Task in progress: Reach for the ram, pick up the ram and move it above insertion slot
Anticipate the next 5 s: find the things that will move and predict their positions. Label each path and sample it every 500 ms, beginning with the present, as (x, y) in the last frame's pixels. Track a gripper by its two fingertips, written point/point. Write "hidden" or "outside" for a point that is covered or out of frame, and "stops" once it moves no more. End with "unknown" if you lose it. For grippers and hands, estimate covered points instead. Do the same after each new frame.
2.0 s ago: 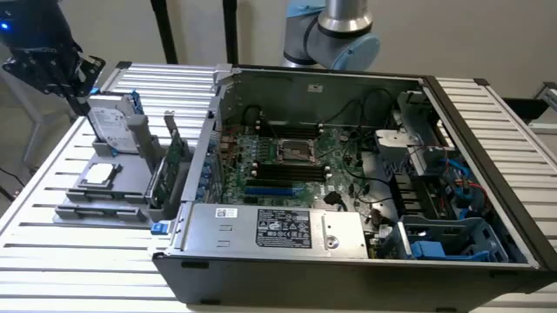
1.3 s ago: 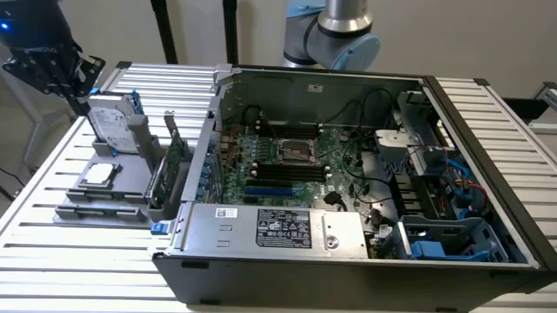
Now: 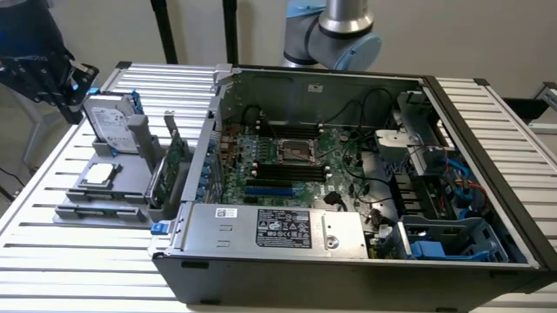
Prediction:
gripper: (78, 120)/(77, 120) (70, 128)/(70, 128) (69, 133)/(69, 133) (73, 136)/(72, 136) (73, 136)/(72, 136) (72, 137)/(72, 137) (72, 137)/(71, 137) (71, 138)/(71, 138) (72, 139)/(71, 139) stops

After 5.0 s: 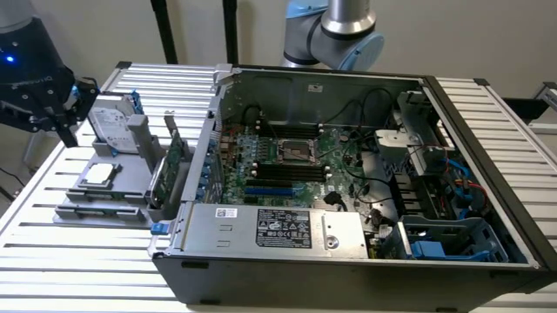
gripper: (73, 143)/(72, 143) (73, 145)/(73, 145) (74, 147)/(74, 147) (75, 149)/(75, 150) (76, 151)/(75, 152) (77, 153)/(76, 154) (77, 156)/(77, 156) (78, 157)/(78, 158) (79, 159)/(79, 160) stops

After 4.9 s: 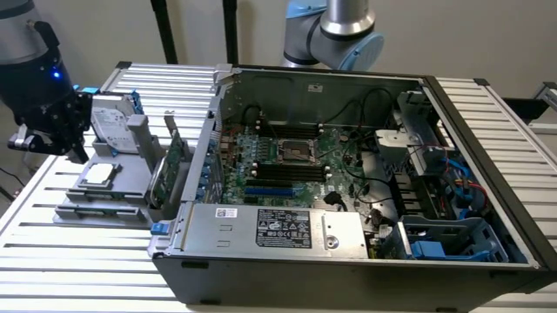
gripper: (81, 161)/(81, 162) (82, 162)/(82, 163) (82, 163)/(82, 163) (85, 160)/(79, 167) (87, 161)/(79, 171) (87, 168)/(80, 178) (88, 174)/(81, 184) (90, 178)/(83, 188) (92, 182)/(85, 192) (94, 186)/(87, 197) (95, 191)/(89, 201)

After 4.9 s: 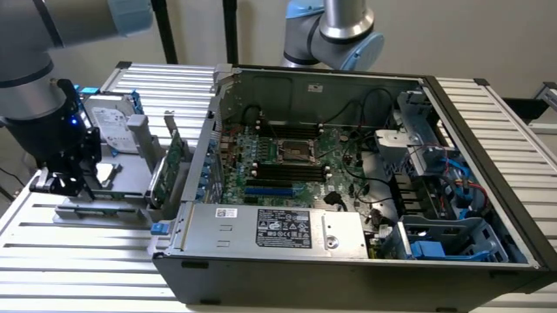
gripper: (95, 190)/(89, 200) (97, 194)/(90, 205) (98, 198)/(93, 209) (100, 201)/(95, 212) (102, 204)/(97, 214) (103, 205)/(99, 215) (105, 206)/(100, 216) stops

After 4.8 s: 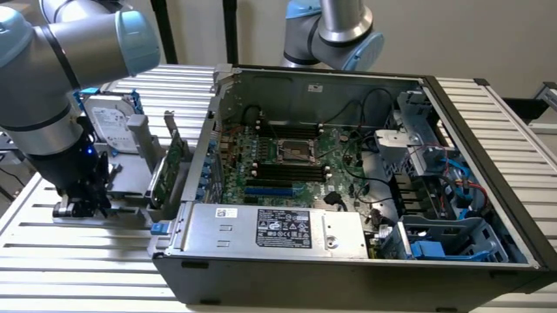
green RAM stick: (99, 212) (99, 212) (99, 212) (99, 212) (99, 212) (99, 212) (97, 210) (94, 205) (90, 197) (86, 189) (83, 180)
gripper: (105, 209)/(100, 219) (103, 213)/(102, 216) (103, 214)/(103, 215) (104, 214)/(103, 215) (104, 214)/(103, 215) (104, 213)/(103, 215) (102, 211)/(101, 213) (99, 206)/(98, 208) (93, 198)/(92, 200) (89, 190)/(88, 192) (88, 181)/(87, 183)

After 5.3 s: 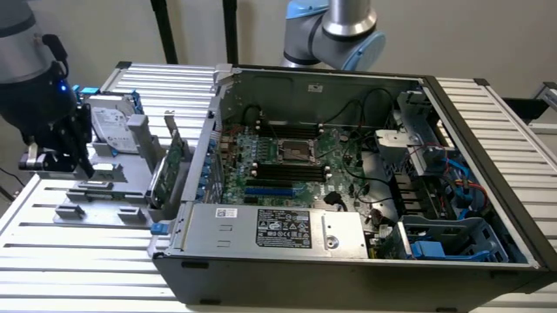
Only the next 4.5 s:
green RAM stick: (82, 175) (81, 163) (80, 153) (92, 145) (104, 137) (116, 129) (128, 121) (143, 117) (163, 116) (181, 117)
gripper: (87, 175)/(86, 177) (87, 165)/(86, 167) (91, 154)/(90, 156) (99, 143)/(98, 145) (111, 132)/(110, 134) (125, 123)/(124, 125) (141, 118)/(140, 120) (159, 116)/(158, 118) (177, 116)/(177, 118) (196, 117)/(196, 119)

